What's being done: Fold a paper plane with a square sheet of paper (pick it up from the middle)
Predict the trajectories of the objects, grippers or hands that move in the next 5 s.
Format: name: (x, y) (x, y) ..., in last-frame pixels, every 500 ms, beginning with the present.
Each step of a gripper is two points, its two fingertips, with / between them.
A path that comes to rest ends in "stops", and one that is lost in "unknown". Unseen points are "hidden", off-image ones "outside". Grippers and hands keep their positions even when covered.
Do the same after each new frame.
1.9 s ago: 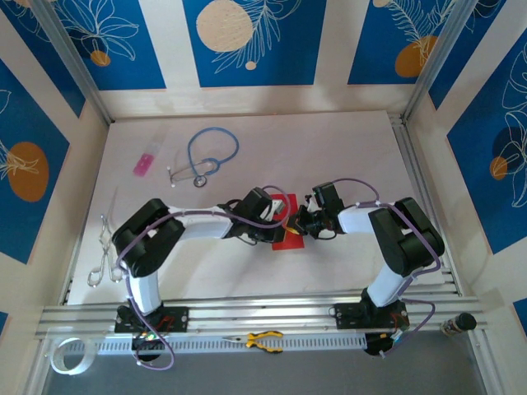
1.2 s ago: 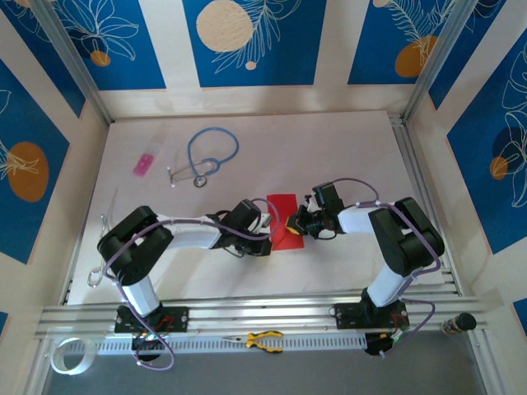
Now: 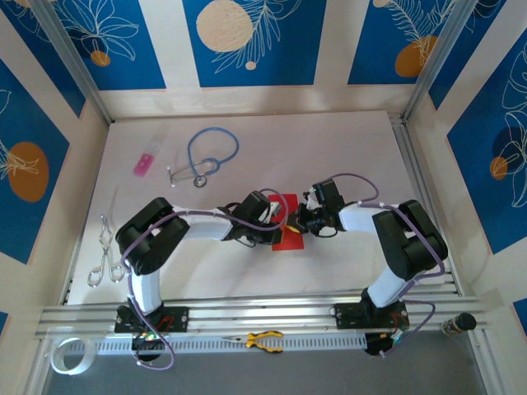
red paper sheet: (286, 222) (287, 220) (287, 220) (287, 220) (287, 220) (287, 220) (282, 222) (278, 225) stops
robot's left gripper: (279, 239)/(280, 239) (280, 238)/(280, 238) (279, 238)/(280, 238) (280, 238)/(280, 238) (288, 229)/(289, 229) (292, 233)/(293, 233) (277, 247)/(278, 247) (278, 245)/(279, 245) (279, 245)/(279, 245) (278, 236)/(279, 236) (276, 239)/(277, 239)
robot's right gripper: (287, 225)/(287, 225) (292, 222)/(292, 222) (306, 205)/(306, 205) (296, 218)/(297, 218) (297, 219)/(298, 219) (297, 220)/(298, 220) (298, 220)/(298, 220) (284, 230)/(284, 230) stops

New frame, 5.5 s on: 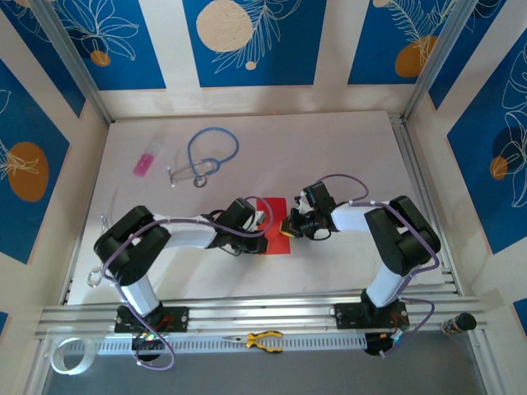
red paper sheet: (274, 225) (274, 225) (274, 226) (274, 226) (275, 225) (273, 223) (274, 223) (280, 219) (285, 215) (298, 212) (322, 208)
robot's left gripper: (266, 249)/(266, 249) (267, 231)/(267, 231) (267, 231)/(267, 231) (265, 235)/(266, 235) (266, 234)/(266, 234) (267, 234)/(268, 234) (267, 234)/(268, 234) (267, 234)/(268, 234) (266, 229)/(267, 229) (235, 201)/(247, 202) (199, 206)/(227, 206)
robot's right gripper: (283, 230)/(283, 230) (284, 228)/(284, 228) (286, 233)/(292, 237) (284, 243)/(291, 246) (282, 243)/(290, 247) (277, 229)/(287, 234) (278, 224)/(286, 229) (281, 219)/(285, 222) (284, 219)/(285, 219) (312, 199)/(313, 199) (323, 199)/(323, 199)

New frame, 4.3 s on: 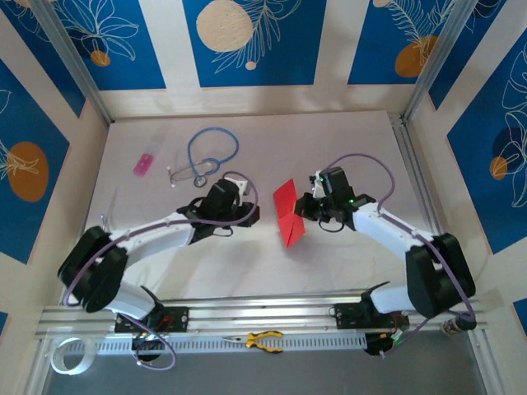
red paper sheet: (288, 213) (312, 210) (301, 212) (285, 214) stops
robot's left gripper: (253, 211)/(258, 212) (211, 201)/(240, 203) (187, 204)/(214, 200) (189, 207)/(216, 203) (228, 209)/(246, 205) (255, 211)/(266, 208) (262, 214)/(272, 211) (267, 215)/(276, 212) stops
robot's right gripper: (296, 209)/(297, 209) (328, 196)/(328, 196) (298, 205)/(300, 204) (263, 213)/(277, 209) (302, 207)/(304, 208) (296, 210)/(297, 210) (295, 215)/(295, 216) stops

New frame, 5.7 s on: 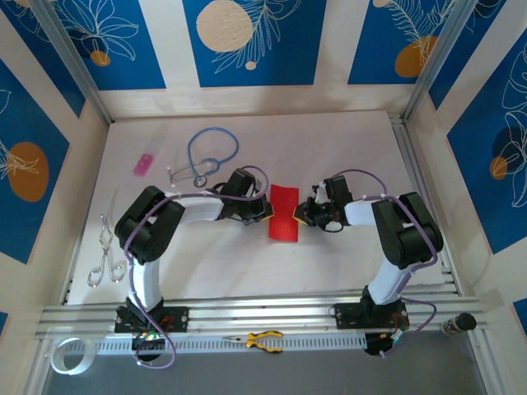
red paper sheet: (284, 213) (278, 215) (273, 219) (273, 219) (273, 218) (273, 218) (273, 217) (272, 219) (270, 221) (265, 226) (264, 227)
robot's left gripper: (272, 215)/(273, 215) (263, 219)/(264, 219) (262, 221)/(262, 221) (262, 220)/(263, 220) (262, 220)/(263, 220) (263, 220)/(263, 220) (263, 219)/(263, 219) (263, 219)/(263, 219) (252, 219)/(262, 214) (262, 195)/(264, 194) (268, 204)/(268, 203)
robot's right gripper: (294, 216)/(295, 217) (280, 222)/(289, 220) (261, 247)/(269, 234) (263, 246)/(269, 234) (264, 238)/(268, 232) (265, 239)/(271, 232) (270, 237)/(272, 235) (271, 235)/(271, 235) (272, 240)/(272, 240) (265, 242)/(265, 242) (266, 244)/(266, 244)

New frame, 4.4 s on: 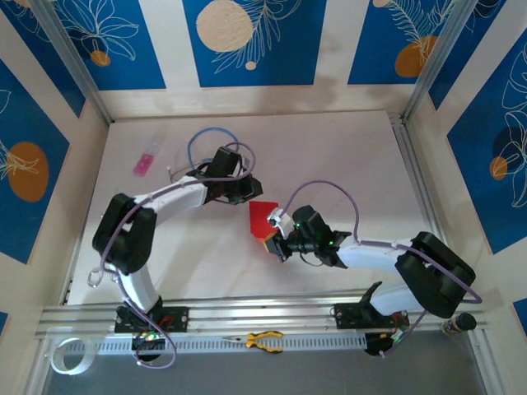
robot's left gripper: (258, 195)/(262, 194) (268, 202)/(268, 202) (268, 212)/(268, 212) stops
robot's right gripper: (265, 242)/(265, 241) (265, 244)/(266, 244) (266, 241)/(266, 241) (271, 238)/(271, 238) (273, 233)/(273, 233) stops

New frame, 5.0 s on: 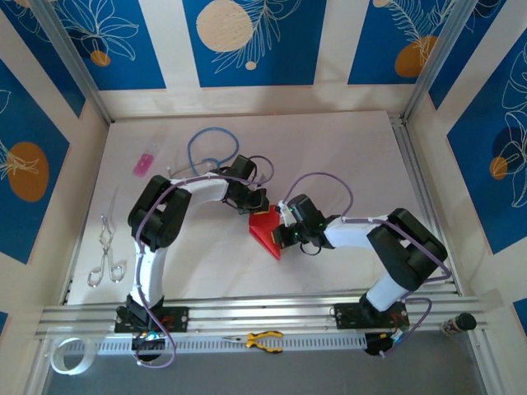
robot's left gripper: (268, 212)/(268, 212) (268, 212)/(268, 212) (268, 212)/(268, 212) (268, 212)/(268, 212) (268, 212)/(268, 212) (268, 212)/(268, 212) (264, 210)/(268, 210) (255, 205)/(257, 205) (265, 230)/(265, 230) (266, 232)/(267, 231) (262, 236)/(262, 236)

